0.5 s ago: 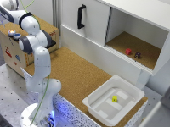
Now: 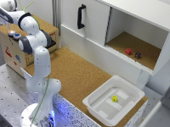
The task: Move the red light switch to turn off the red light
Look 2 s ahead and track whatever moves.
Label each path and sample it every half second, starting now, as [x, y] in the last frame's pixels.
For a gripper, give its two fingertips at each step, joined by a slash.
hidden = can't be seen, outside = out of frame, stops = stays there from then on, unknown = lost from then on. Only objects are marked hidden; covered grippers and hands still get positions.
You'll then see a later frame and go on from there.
gripper: [10, 24]/[7, 25] [10, 26]/[10, 26] [10, 27]/[10, 27] [10, 22]/[10, 22] [17, 21]/[13, 22]

